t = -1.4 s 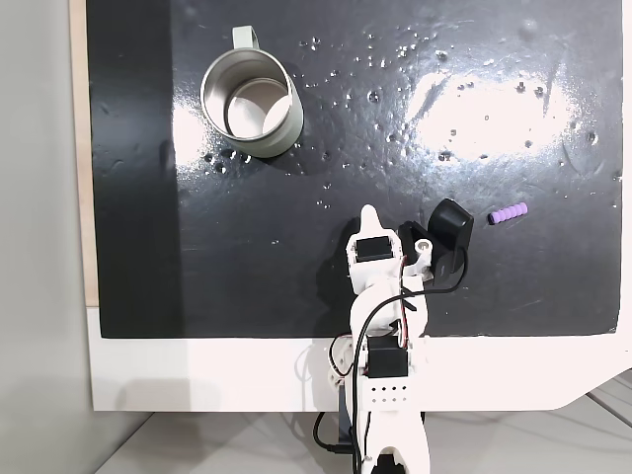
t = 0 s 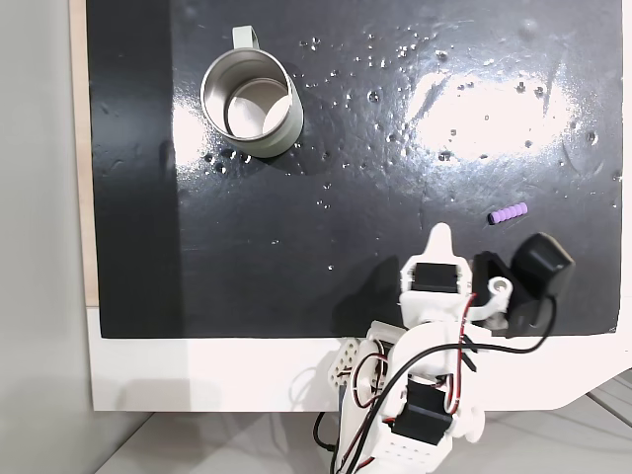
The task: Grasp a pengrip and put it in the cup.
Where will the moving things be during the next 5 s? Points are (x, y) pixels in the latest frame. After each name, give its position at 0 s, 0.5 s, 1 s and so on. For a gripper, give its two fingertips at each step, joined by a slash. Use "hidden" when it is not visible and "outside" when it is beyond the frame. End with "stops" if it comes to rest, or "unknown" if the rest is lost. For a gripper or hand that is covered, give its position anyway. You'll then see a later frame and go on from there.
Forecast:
gripper: (454, 226)/(454, 226) (535, 235)/(535, 234) (550, 221)/(551, 215) (543, 213)/(539, 190) (525, 220)/(521, 198) (517, 217)/(514, 201) (525, 209)/(525, 208) (478, 147)/(478, 145) (364, 101)/(364, 100) (279, 75)/(278, 74) (260, 70)/(259, 67)

